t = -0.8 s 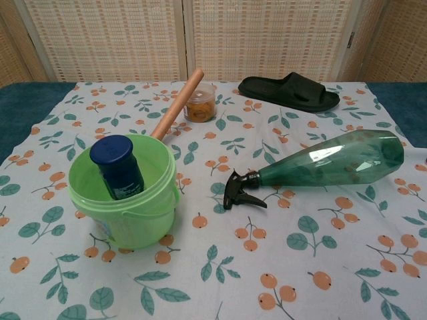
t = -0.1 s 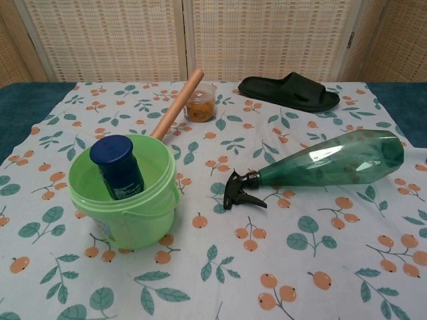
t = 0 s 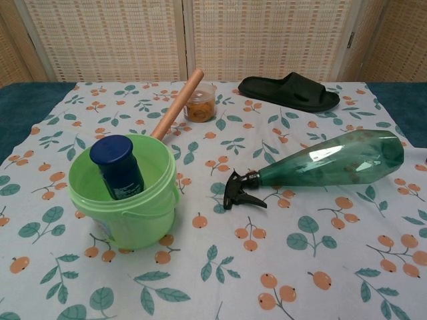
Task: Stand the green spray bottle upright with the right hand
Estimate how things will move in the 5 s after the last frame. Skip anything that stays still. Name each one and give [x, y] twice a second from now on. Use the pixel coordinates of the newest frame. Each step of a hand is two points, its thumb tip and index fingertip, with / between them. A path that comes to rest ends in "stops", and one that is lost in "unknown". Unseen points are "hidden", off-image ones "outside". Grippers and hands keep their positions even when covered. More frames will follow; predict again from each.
green spray bottle: [328, 165] [328, 165] [328, 165] [327, 167] [318, 169] [301, 146] [310, 85] [322, 88] [318, 112] [316, 123] [313, 125]
right robot hand: outside outside [295, 189]/[272, 148] [274, 188]/[265, 160] [268, 181]/[267, 156] [254, 148]/[259, 123] [309, 45]/[318, 31] [334, 41]/[343, 21] [317, 73]/[327, 43] [312, 86]/[321, 54] [307, 98]/[305, 63]

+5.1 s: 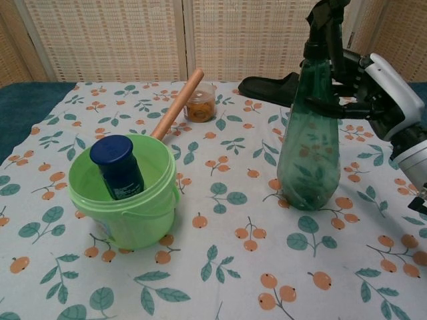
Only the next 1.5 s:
green spray bottle: [313, 125] [331, 128] stops
right robot hand: [306, 101]/[301, 65] [315, 103]/[317, 35] [326, 130]/[322, 48] [392, 153]/[369, 67]

